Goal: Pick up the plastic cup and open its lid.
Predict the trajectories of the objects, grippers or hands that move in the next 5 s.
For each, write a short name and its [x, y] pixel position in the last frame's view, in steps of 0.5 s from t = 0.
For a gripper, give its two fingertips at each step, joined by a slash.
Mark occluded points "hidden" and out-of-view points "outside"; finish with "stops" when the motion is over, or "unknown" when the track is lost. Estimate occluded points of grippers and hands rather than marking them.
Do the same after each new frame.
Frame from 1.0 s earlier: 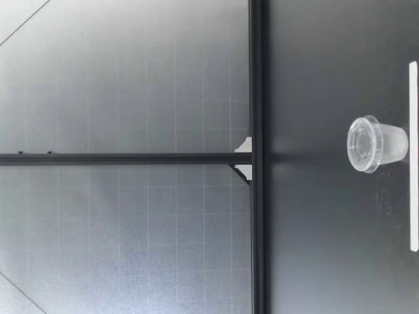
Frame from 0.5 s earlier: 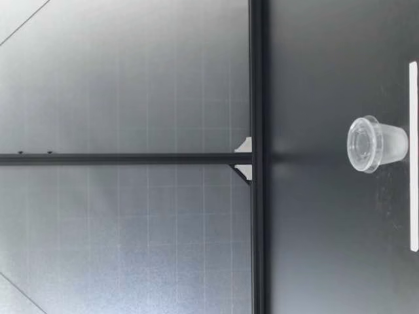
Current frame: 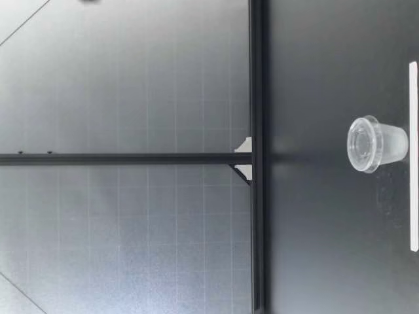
clear plastic cup: [382, 144] [382, 144] [379, 151] [377, 159] [375, 166] [377, 170] [352, 164] [288, 156] [218, 154] [149, 152] [127, 151]
clear plastic lid: [364, 144] [364, 144] [366, 147] [367, 150] [369, 153] [372, 157] [345, 150] [278, 143] [204, 145] [130, 147] [101, 152]
robot's left gripper: outside [321, 248]/[356, 264] [347, 203]/[386, 208] [372, 177]/[415, 177] [375, 169]/[418, 167] [378, 167]/[418, 165] [383, 166]/[410, 165] [276, 141]/[288, 135] [159, 144]/[151, 143] [124, 142]/[111, 144] [136, 139]/[124, 140]
robot's right gripper: [94, 1]/[94, 1] [202, 79]/[202, 79] [275, 120]/[275, 120] [316, 129]/[316, 129] [347, 120]/[347, 120] [353, 118]/[353, 118] [343, 114]/[343, 114] [111, 64]/[111, 64] [98, 56]/[68, 67] [131, 85]/[60, 92] [134, 111]/[64, 116]

